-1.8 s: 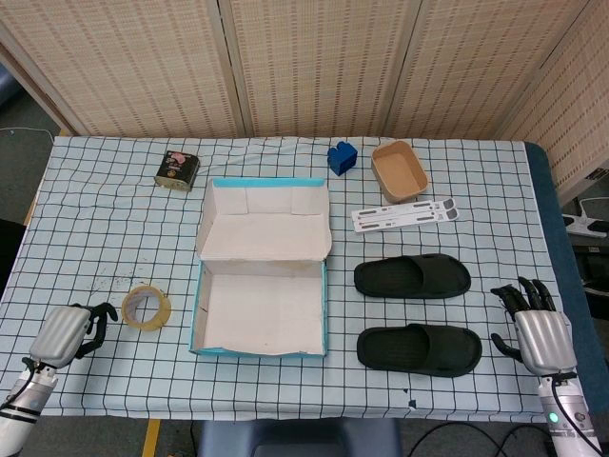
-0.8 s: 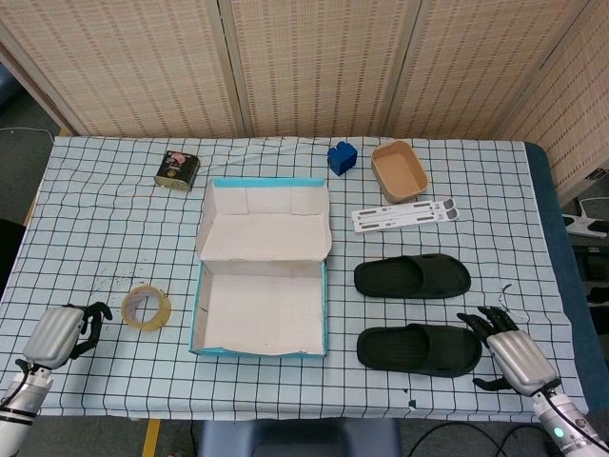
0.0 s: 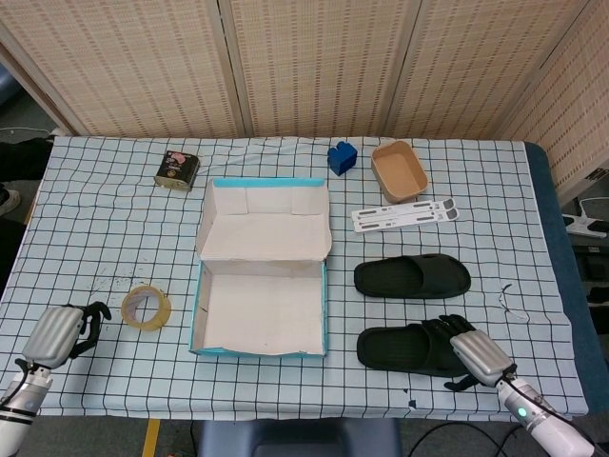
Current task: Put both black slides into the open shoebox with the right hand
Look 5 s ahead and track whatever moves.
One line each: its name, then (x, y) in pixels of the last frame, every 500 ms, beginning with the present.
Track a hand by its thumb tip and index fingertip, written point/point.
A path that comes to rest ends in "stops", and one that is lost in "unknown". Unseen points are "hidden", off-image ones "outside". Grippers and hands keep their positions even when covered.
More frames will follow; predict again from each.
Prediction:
black slide sandal: (420, 349) (417, 352) (422, 344) (420, 320) (363, 305) (289, 315) (274, 324) (267, 323) (260, 331) (265, 330) (270, 328)
right robot hand: (444, 385)/(422, 322) (436, 381)/(415, 323) (441, 371)/(424, 316) (437, 350)/(425, 293) (381, 335)/(367, 277) (310, 340)/(289, 287) (288, 346)/(266, 296) (280, 344)/(259, 296) (276, 352)/(257, 304) (290, 338)/(265, 288) (343, 318)/(320, 261)

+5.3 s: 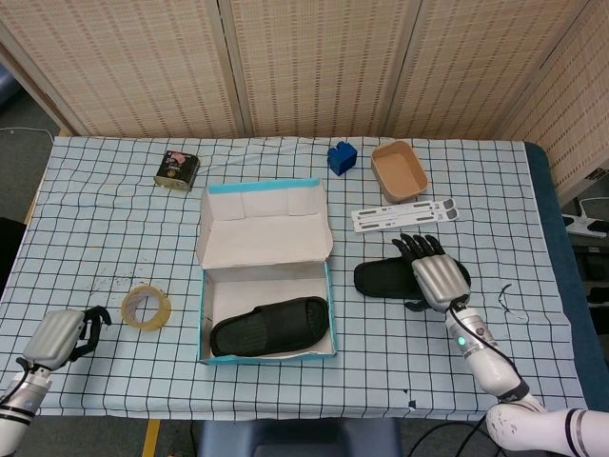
black slide sandal: (412, 276) (412, 276) (411, 275) (418, 261) (386, 260) (318, 273) (273, 276) (255, 283) (258, 289) stops
right robot hand: (405, 305)/(392, 241) (440, 301)/(432, 243) (428, 300)/(422, 250) (431, 286)/(427, 238) (405, 287)/(396, 236) (345, 300)/(326, 247) (301, 301)/(280, 248) (283, 302)/(261, 255) (281, 307)/(258, 260) (285, 308)/(262, 252) (280, 318)/(257, 263)

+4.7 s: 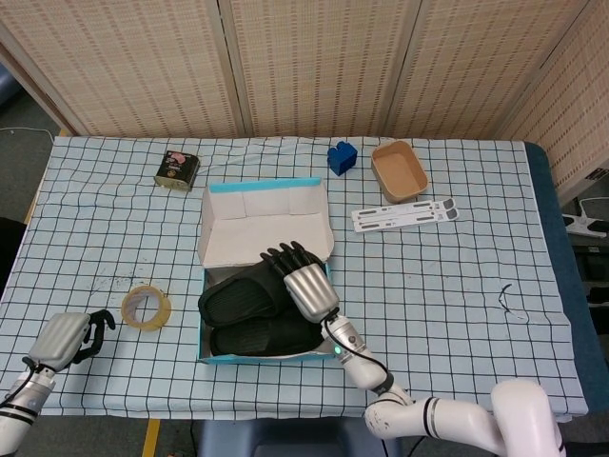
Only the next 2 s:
black slide sandal: (270, 328) (270, 328) (279, 344) (294, 348) (313, 339)
black slide sandal: (262, 289) (262, 289) (270, 307) (285, 311) (303, 300)
open turquoise and white shoebox: (266, 271) (266, 271) (270, 283) (281, 284) (296, 276)
right robot hand: (286, 310)/(261, 254) (275, 324)/(254, 268) (273, 323)/(258, 283) (280, 319)/(269, 285) (293, 311)/(283, 274)

